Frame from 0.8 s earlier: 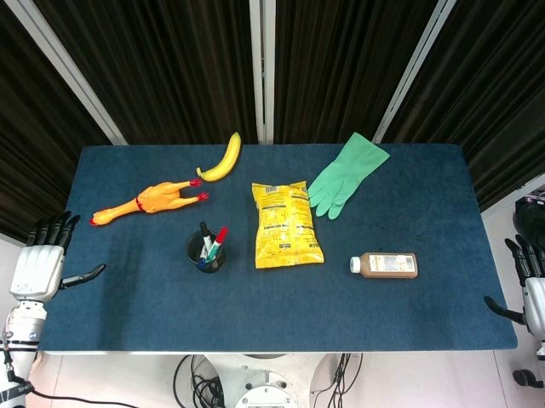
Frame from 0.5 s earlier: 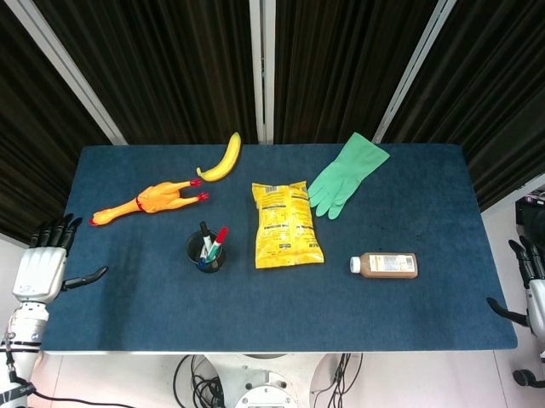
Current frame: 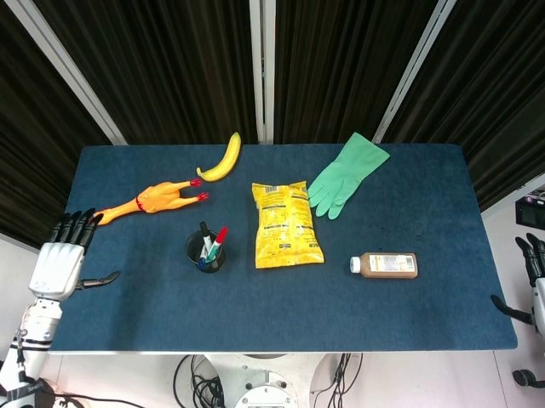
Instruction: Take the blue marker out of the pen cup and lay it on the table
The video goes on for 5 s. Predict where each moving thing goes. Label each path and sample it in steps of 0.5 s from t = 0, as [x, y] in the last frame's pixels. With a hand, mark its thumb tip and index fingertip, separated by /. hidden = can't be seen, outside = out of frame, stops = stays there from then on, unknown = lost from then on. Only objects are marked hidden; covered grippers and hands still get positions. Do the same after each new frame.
white marker with blue cap: [204, 254] [204, 254] [204, 254] [204, 254] [204, 254] [204, 253] [195, 245] [160, 230] [152, 238] [180, 263] [179, 263]
left robot hand: [119, 273]/[102, 215] [163, 264]/[175, 230] [188, 264]/[193, 241] [198, 267]/[199, 256] [204, 266]/[201, 258] [207, 264]/[203, 258] [194, 258]/[193, 250] [157, 246]/[155, 237] [152, 247]/[150, 240] [141, 248]/[143, 198] [99, 268]/[96, 216]

